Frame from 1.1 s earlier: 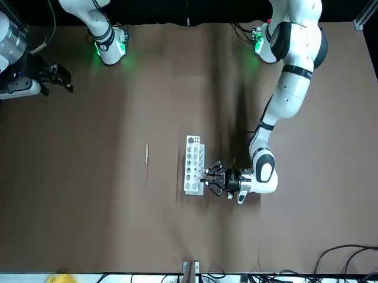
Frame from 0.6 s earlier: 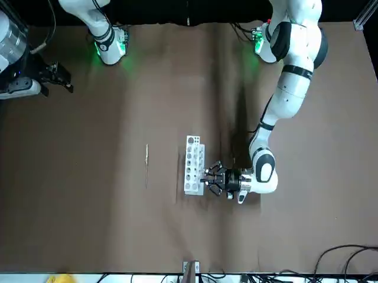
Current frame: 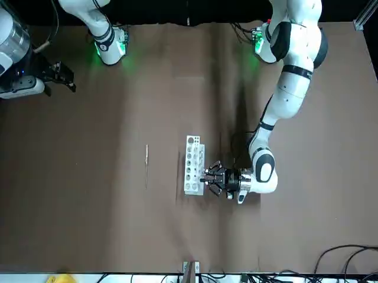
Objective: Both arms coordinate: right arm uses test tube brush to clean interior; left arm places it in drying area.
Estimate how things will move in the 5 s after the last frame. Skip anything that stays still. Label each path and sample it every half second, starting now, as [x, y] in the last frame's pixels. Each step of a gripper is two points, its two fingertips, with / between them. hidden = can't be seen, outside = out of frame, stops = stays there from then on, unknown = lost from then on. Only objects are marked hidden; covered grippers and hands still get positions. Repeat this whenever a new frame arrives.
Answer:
right gripper: [201, 180]/[203, 172] [201, 182]/[203, 173] [201, 182]/[203, 173] [201, 184]/[203, 175] [201, 185]/[204, 176] [201, 187]/[204, 178] stops

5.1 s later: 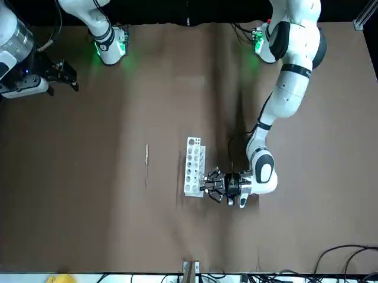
right gripper: [200, 189]/[203, 179] [200, 188]/[203, 179] [200, 188]/[203, 178] [200, 187]/[203, 178] [200, 187]/[203, 178] [200, 187]/[203, 178] [210, 186]/[214, 175] [230, 185]/[234, 170] [249, 184]/[254, 165] [291, 157]/[294, 149] [319, 134]/[319, 128]

